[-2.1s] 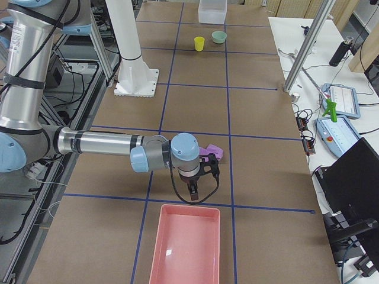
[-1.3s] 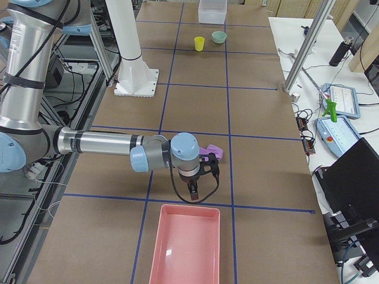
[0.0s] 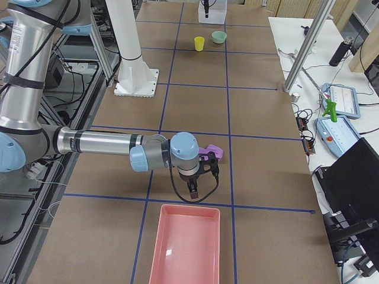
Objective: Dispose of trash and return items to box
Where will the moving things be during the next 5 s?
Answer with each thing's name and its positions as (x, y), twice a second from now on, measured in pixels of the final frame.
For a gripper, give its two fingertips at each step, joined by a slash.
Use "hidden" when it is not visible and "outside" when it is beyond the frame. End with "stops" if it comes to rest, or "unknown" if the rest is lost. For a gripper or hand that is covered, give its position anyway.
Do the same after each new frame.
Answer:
yellow cup: (200, 44) (200, 44) (200, 43) (199, 42) (199, 40) (206, 27) (210, 14) (213, 2) (211, 5) (211, 7) (210, 9)
robot's left gripper: (206, 16)/(206, 21) (203, 30)/(204, 35) (200, 37)/(201, 42) (199, 42)/(199, 43) (198, 40)/(198, 40) (207, 24)/(207, 24) (212, 7)/(212, 7) (211, 1)/(211, 1) (211, 6)/(211, 6) stops
robot's right gripper: (191, 175)/(195, 195) (191, 175)/(195, 195) (191, 175)/(194, 195) (191, 175)/(195, 195) (197, 174)/(202, 194) (211, 168)/(216, 187) (213, 159)/(216, 176) (212, 155)/(215, 172) (212, 155)/(215, 171) (211, 156)/(214, 173) (215, 150)/(218, 166)

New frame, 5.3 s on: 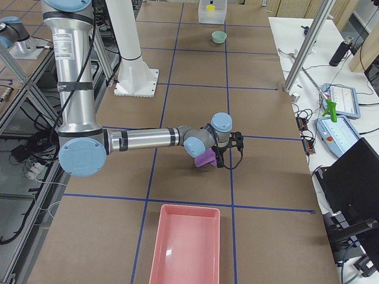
purple cloth: (208, 156) (209, 160) (209, 164) (210, 168) (200, 200) (188, 233) (187, 246) (185, 259) (184, 266) stops
robot's left gripper: (211, 7)/(211, 8) (211, 5)/(211, 8) (215, 3)/(214, 6) (217, 11)/(219, 15) (217, 20)/(219, 25) (216, 23)/(219, 28) (218, 26)/(220, 32) (218, 29)/(220, 34) (217, 31)/(219, 36) (216, 36)/(218, 39) (217, 38)/(217, 38)
robot's right gripper: (217, 151)/(219, 166) (218, 152)/(219, 164) (218, 151)/(219, 151) (214, 158)/(214, 159) (203, 189)/(203, 190) (192, 223)/(192, 223) (185, 247)/(185, 247) (183, 244)/(186, 261) (190, 226)/(195, 254) (197, 214)/(203, 240) (199, 209)/(205, 236)

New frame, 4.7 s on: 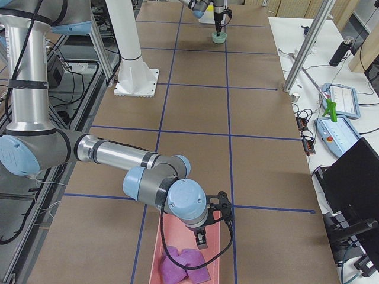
pale green bowl: (219, 37) hidden hidden hidden hidden hidden (214, 1) (213, 3) (212, 6) stops
robot's left gripper: (217, 39)/(218, 39) (219, 30)/(219, 30) (221, 11)/(221, 11) (216, 1)/(215, 1) outside (213, 0)/(213, 0) (211, 1)/(212, 2) outside/(214, 1) outside outside outside
robot's right gripper: (198, 212)/(204, 239) (201, 204)/(207, 230) (203, 189)/(207, 213) (206, 175)/(210, 197) (205, 172)/(209, 194) (205, 171)/(208, 193) (205, 171)/(208, 192) (205, 170)/(208, 192) (202, 165)/(204, 187) (202, 162)/(205, 183) (205, 156)/(208, 175)

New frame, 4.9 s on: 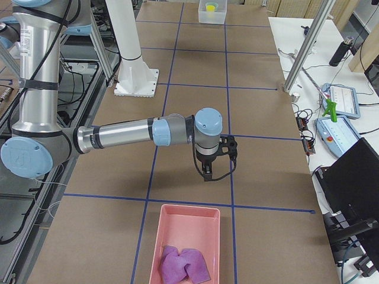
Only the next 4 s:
robot's left gripper: outside outside outside outside outside/(210, 1) outside/(208, 4) outside/(206, 4) stops

